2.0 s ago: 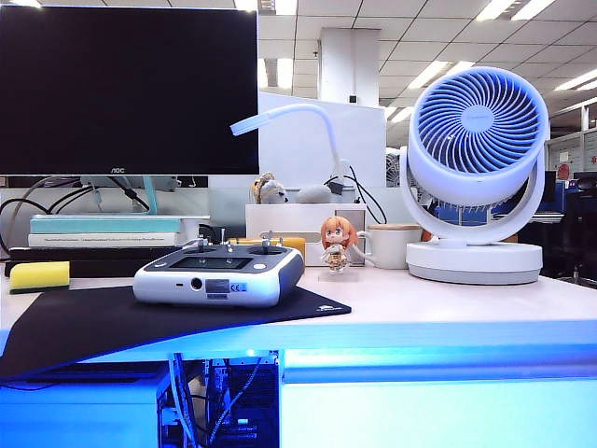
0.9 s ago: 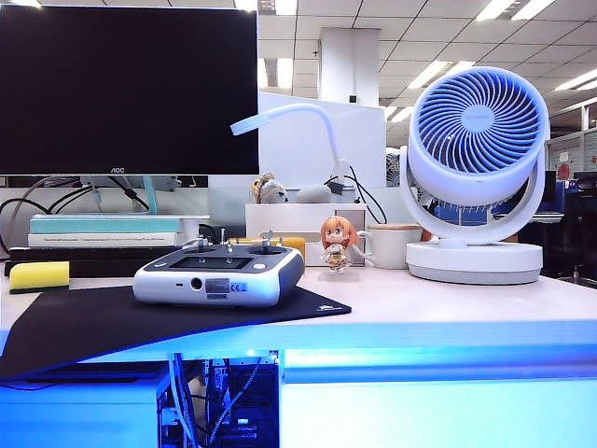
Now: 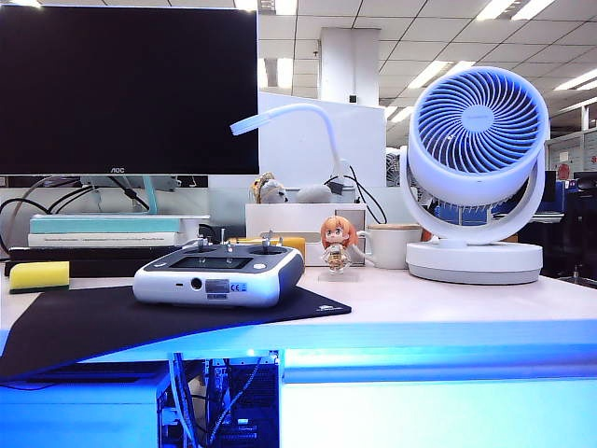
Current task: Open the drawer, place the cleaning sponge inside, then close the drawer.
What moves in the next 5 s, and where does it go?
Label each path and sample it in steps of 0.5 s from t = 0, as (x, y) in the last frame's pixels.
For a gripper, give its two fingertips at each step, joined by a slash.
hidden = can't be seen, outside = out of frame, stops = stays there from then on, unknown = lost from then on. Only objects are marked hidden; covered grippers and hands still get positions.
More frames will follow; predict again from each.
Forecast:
robot's right gripper: outside (576, 56)/(577, 57) (551, 92)/(552, 93) (590, 211)/(590, 211) outside outside outside outside outside outside outside

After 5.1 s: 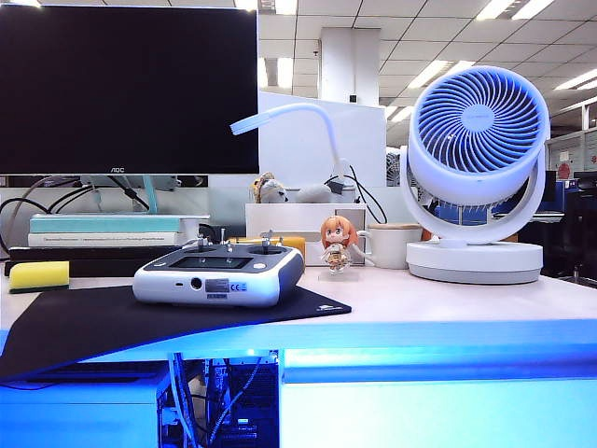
robot's right gripper: outside outside outside outside outside outside outside (595, 279)/outside (595, 270)/outside outside outside

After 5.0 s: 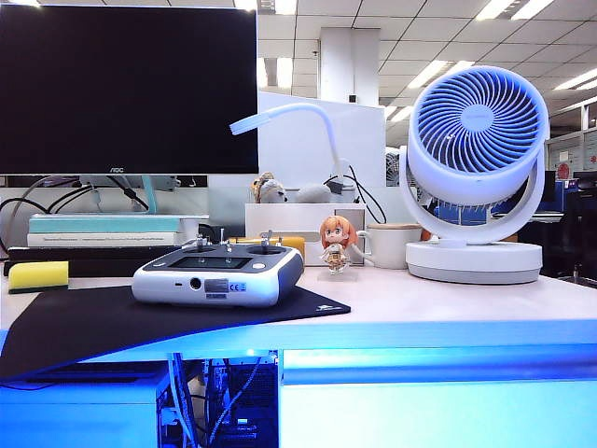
robot's right gripper: outside outside outside outside outside outside outside outside outside/(587, 106) outside outside

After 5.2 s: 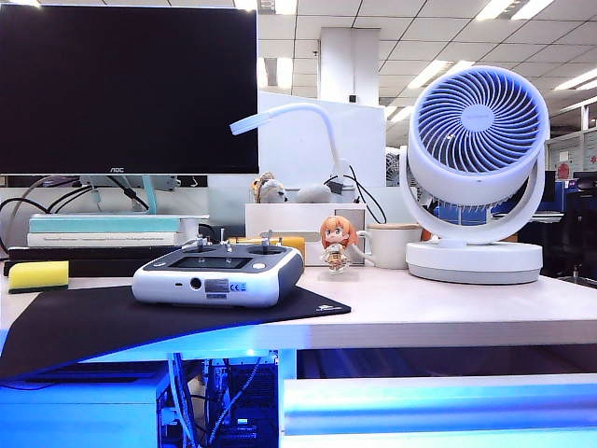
white desk drawer: (441, 408) (441, 408) (441, 408) (441, 408) (441, 408) (441, 408) (442, 409) (446, 413) (451, 417) stops
robot's right gripper: outside outside (466, 58)/(466, 58) (474, 241)/(474, 241) (504, 348)/(504, 348) (504, 365)/(504, 365) (512, 394)/(512, 394) (539, 414)/(540, 414) (432, 268)/(432, 268) (382, 98)/(382, 98) outside

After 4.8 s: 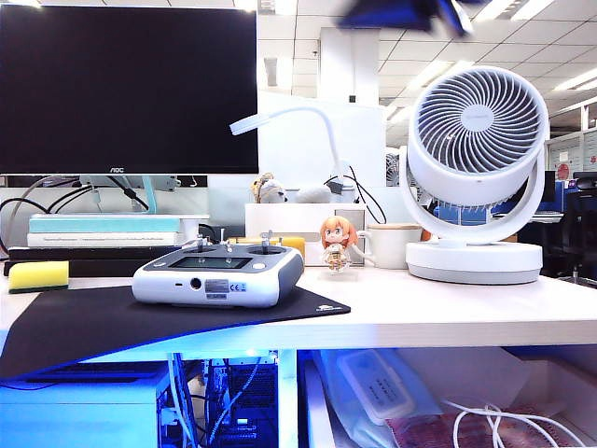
yellow cleaning sponge: (39, 277) (39, 277) (39, 277) (39, 277) (39, 277) (39, 277) (39, 276) (68, 258) (105, 165) (188, 120) (289, 103)
robot's left gripper: outside outside outside outside/(40, 150) (3, 190)/(70, 186) (18, 242)/(81, 238) (18, 270)/(70, 267) (54, 255)/(71, 254) (93, 152)/(105, 150) (186, 106)/(196, 101) (279, 103)/(288, 95)
robot's right gripper: (335, 22)/(336, 23) outside outside outside outside outside outside outside outside (339, 1)/(339, 1) outside

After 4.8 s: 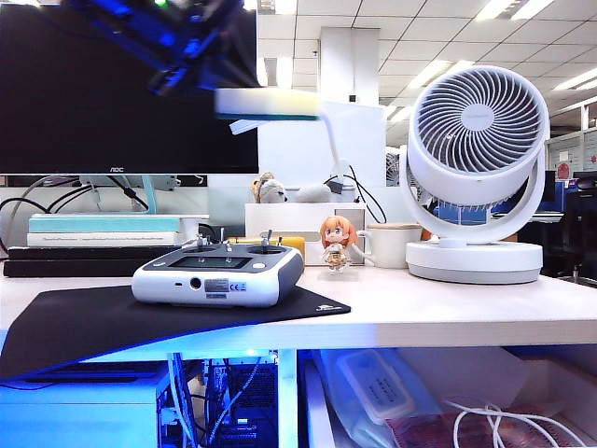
yellow cleaning sponge: (268, 105) (343, 116) (434, 185) (465, 266) (487, 312) (453, 385) (424, 445) stops
robot's left gripper: (260, 102)/(269, 95) (323, 102)/(333, 93) (415, 180)/(428, 171) (452, 286)/(467, 279) (465, 297)/(481, 290) (433, 306)/(509, 276) (478, 201)/(480, 200) (375, 38)/(378, 35) outside outside outside
robot's right gripper: outside outside outside outside outside outside outside outside (506, 22)/(507, 23) (506, 120)/(506, 121) (544, 268)/(545, 268)

